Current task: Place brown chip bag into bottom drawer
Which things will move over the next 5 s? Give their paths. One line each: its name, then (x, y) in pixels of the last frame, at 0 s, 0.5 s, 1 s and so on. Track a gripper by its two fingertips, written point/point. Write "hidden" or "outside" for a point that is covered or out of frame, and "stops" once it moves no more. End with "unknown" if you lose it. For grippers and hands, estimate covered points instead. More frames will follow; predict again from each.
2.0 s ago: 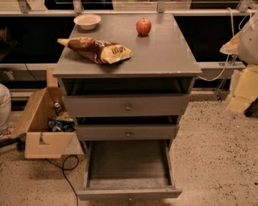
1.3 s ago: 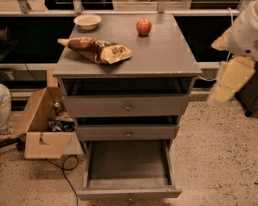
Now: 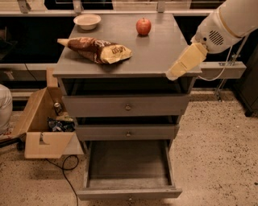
brown chip bag: (96, 50) (96, 50) (96, 50) (96, 50) (96, 50) (96, 50) (96, 50) (95, 49) (93, 47) (91, 46) (90, 46)
robot gripper: (170, 77)/(171, 71) (141, 65)/(142, 58) (113, 55)/(114, 49) (96, 53)/(98, 46) (92, 56)/(94, 48) (88, 56)/(92, 46) (83, 56)/(89, 45) (89, 57)/(93, 47) (92, 55)/(95, 47) (95, 53)/(97, 46) (96, 53)/(98, 46)

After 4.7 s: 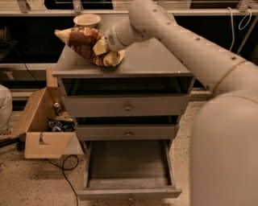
brown chip bag: (90, 46) (90, 46) (90, 47) (90, 51) (90, 64) (90, 74) (92, 80) (102, 100) (111, 116) (119, 128) (127, 139)
robot gripper: (96, 52)/(98, 46) (96, 53)/(98, 47) (96, 54)/(99, 47) (97, 58)/(100, 52) (98, 71)/(101, 65) (99, 81)/(102, 75) (101, 86)/(104, 80) (109, 107)/(112, 102) (117, 124)/(120, 118) (125, 135)/(127, 129) (133, 146)/(135, 140)

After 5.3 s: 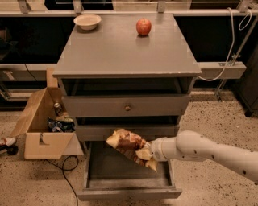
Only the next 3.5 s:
brown chip bag: (133, 148) (135, 155) (136, 160) (137, 163) (137, 167) (135, 170) (134, 174) (134, 174)
robot gripper: (137, 154)/(139, 149) (140, 160)/(141, 155) (140, 164)/(142, 159) (140, 167)/(142, 162) (140, 170)/(141, 165) (137, 170)/(139, 164) (133, 171)/(137, 163) (141, 170)/(144, 163)

